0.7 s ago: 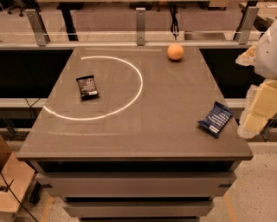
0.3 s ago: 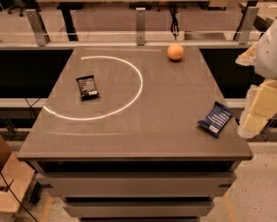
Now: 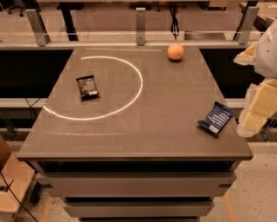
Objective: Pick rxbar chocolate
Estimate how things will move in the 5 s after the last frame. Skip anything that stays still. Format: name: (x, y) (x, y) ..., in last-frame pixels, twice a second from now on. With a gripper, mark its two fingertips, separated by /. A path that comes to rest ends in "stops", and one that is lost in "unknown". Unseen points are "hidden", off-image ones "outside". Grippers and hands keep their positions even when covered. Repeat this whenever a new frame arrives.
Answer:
robot gripper: (242, 133)/(235, 60) (228, 132)/(219, 59) (210, 128)/(202, 55) (189, 123)/(183, 53) (167, 120)/(163, 56) (143, 116)/(141, 58) (124, 113)/(124, 60) (116, 110)/(119, 61) (113, 107)/(116, 59) (107, 104)/(112, 58) (100, 103)/(106, 59)

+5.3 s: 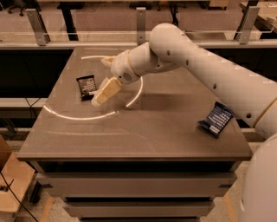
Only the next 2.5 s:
robot gripper: (95, 103)/(101, 61) (89, 104)/(96, 64) (84, 104)/(90, 66) (81, 105)/(85, 71) (78, 104)/(80, 78) (81, 100)/(83, 79)

